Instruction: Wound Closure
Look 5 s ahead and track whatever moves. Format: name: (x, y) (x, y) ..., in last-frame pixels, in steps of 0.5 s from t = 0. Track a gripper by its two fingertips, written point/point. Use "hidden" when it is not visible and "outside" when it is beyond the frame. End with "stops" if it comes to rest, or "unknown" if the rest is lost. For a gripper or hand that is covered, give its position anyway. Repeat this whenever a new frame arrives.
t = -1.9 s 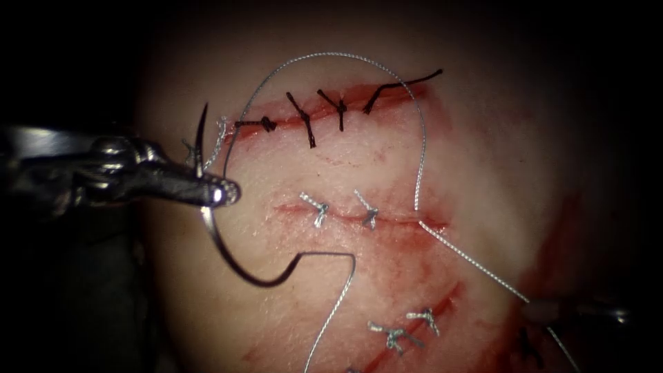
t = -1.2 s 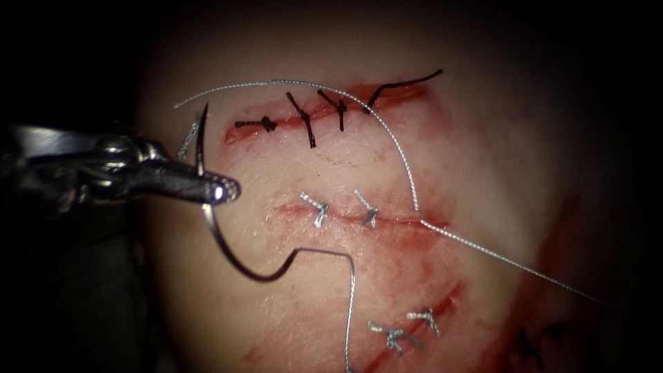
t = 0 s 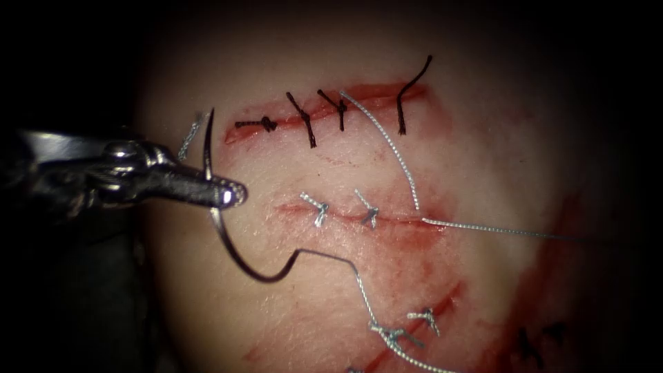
curved suture needle: (234, 228) (234, 228) (235, 228) (262, 218) (365, 184) (393, 200) (415, 213) (423, 213) (472, 198) (514, 180) (497, 179)
pale blue suture thread: (430, 233) (436, 245) (437, 253) (424, 245) (421, 217) (426, 211) (429, 207) (430, 205) (447, 206) (478, 224) (484, 228)
left gripper: (245, 192)/(242, 199) (245, 192)/(243, 199) (246, 192)/(244, 199) (271, 199)/(269, 209) (367, 235)/(364, 257) (393, 259)/(389, 280) (414, 279)/(410, 300) (402, 252)/(404, 293) (340, 137)/(362, 246) (342, 186)/(348, 212) (411, 239)/(410, 250)
right gripper: outside outside outside outside outside outside (438, 185)/(433, 193) (411, 168)/(407, 175) (469, 132)/(465, 140) (527, 110)/(521, 119) (525, 103)/(516, 114)

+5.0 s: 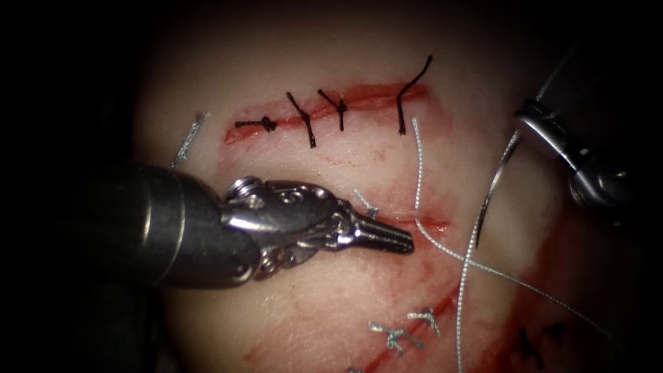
curved suture needle: (497, 179) (485, 180) (471, 174) (451, 170) (431, 166) (418, 162) (415, 162) (413, 170) (408, 182) (414, 182) (415, 178)
pale blue suture thread: (484, 228) (485, 228) (485, 230) (476, 223) (468, 216) (467, 210) (466, 207) (463, 207) (459, 207) (468, 199) (479, 199)
left gripper: (411, 239)/(410, 250) (410, 229)/(410, 237) (411, 209)/(411, 218) (402, 216)/(400, 224) (394, 223)/(390, 230) (388, 229)/(384, 234) (384, 226)/(381, 230) (385, 228)/(381, 232) (386, 230)/(383, 234) stops
right gripper: (525, 103)/(516, 114) (518, 96)/(506, 109) (511, 87)/(497, 102) (489, 82)/(476, 98) (468, 78)/(455, 94) (448, 76)/(436, 94) (435, 91)/(426, 109) (425, 110)/(416, 127) (414, 126)/(407, 142) (414, 137)/(410, 152) (420, 124)/(413, 142)

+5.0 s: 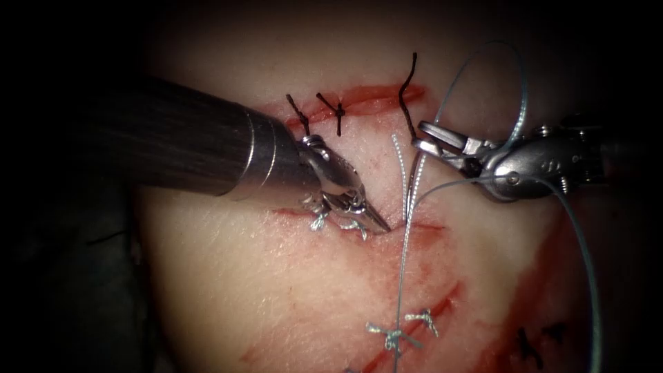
pale blue suture thread: (479, 199) (473, 202) (413, 210) (385, 208) (379, 202) (407, 202) (435, 202) (440, 202) stops
right gripper: (420, 124)/(413, 142) (421, 118)/(414, 136) (417, 128)/(412, 145) (421, 120)/(416, 137) (429, 106)/(423, 124) (431, 106)/(423, 123) (432, 105)/(424, 122) (429, 109)/(422, 124) (427, 113)/(418, 127) (428, 113)/(420, 127) (426, 119)/(420, 130)

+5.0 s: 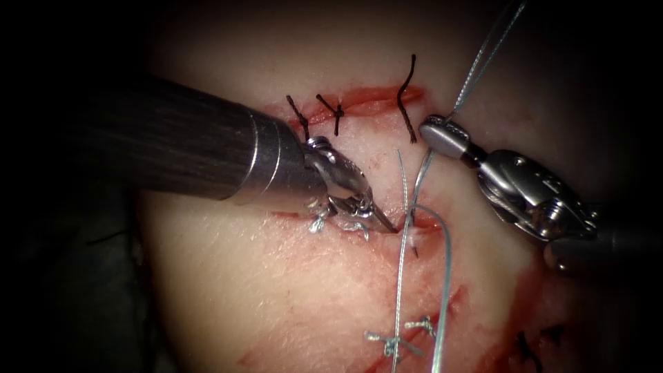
curved suture needle: (422, 186) (422, 197) (426, 201) (426, 202) (426, 205) (426, 207) (426, 208) (426, 209) (403, 233) (368, 223) (294, 95)
pale blue suture thread: (440, 199) (459, 209) (469, 209) (469, 209) (448, 209) (459, 207) (470, 204) (482, 202) (416, 176) (362, 154) (355, 152)
left gripper: (399, 229)/(395, 233) (399, 169)/(394, 210) (381, 202)/(368, 230) (399, 245)/(394, 257) (406, 247)/(400, 271) (419, 250)/(411, 273) (431, 254)/(423, 274) (443, 257)/(434, 275) (420, 247)/(415, 258) (383, 193)/(382, 200) (309, 5)/(312, 20)
right gripper: (426, 119)/(420, 130) (421, 140)/(414, 149) (425, 145)/(420, 153) (423, 147)/(417, 155) (421, 150)/(415, 157) (420, 152)/(415, 159) (419, 154)/(414, 161) (418, 155)/(413, 163) (438, 152)/(427, 175) (454, 147)/(440, 179) (445, 166)/(435, 184)

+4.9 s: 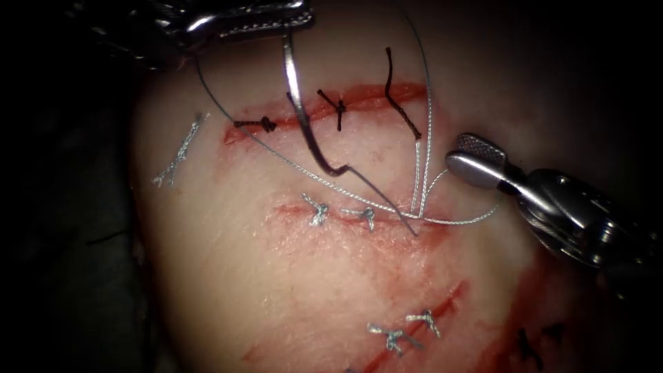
curved suture needle: (304, 107) (255, 46) (226, 10) hidden hidden (109, 155) (118, 221) (125, 249) (129, 259) (135, 264) (139, 267)
pale blue suture thread: (357, 150) (344, 160) (341, 176) (363, 197) (404, 202) (363, 238) (377, 249) (383, 254) (420, 259) (414, 256) (414, 264)
left gripper: (309, 5)/(312, 20) outside outside outside outside (60, 114)/(56, 121) (97, 181)/(91, 189) (121, 214)/(115, 223) (128, 228)/(122, 236) (137, 235)/(131, 243) (143, 239)/(136, 248)
right gripper: (457, 139)/(446, 159) (395, 272)/(391, 286) (358, 352)/(357, 363) outside outside (545, 224)/(542, 241) (478, 239)/(457, 261) (418, 266)/(414, 274) (555, 252)/(553, 259) outside outside

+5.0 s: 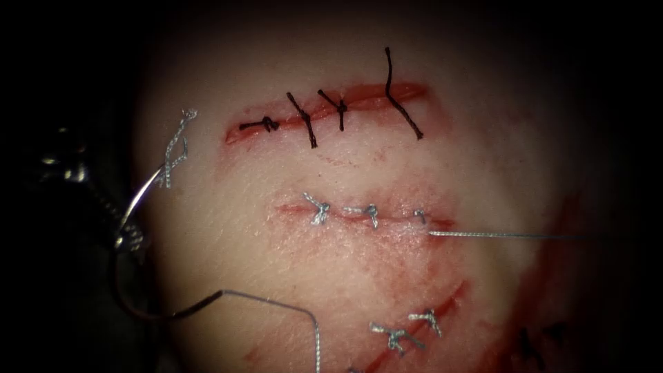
curved suture needle: (139, 267) (145, 267) (151, 267) (156, 266) (177, 241) (197, 216) stops
pale blue suture thread: (414, 264) (416, 262) (418, 261) (420, 259) (417, 264) (415, 268) (414, 273) (414, 277) (414, 281) (412, 279) (412, 267)
left gripper: (143, 239)/(136, 248) (148, 239)/(141, 248) (153, 239)/(147, 248) (159, 239)/(152, 249) (181, 214)/(175, 223) (204, 188)/(198, 198) (209, 184)/(203, 193) stops
right gripper: outside outside outside outside outside (529, 138)/(527, 148) (495, 166)/(492, 176) (452, 202)/(449, 211) (408, 237)/(405, 246) (403, 228)/(401, 239) (430, 205)/(428, 216)

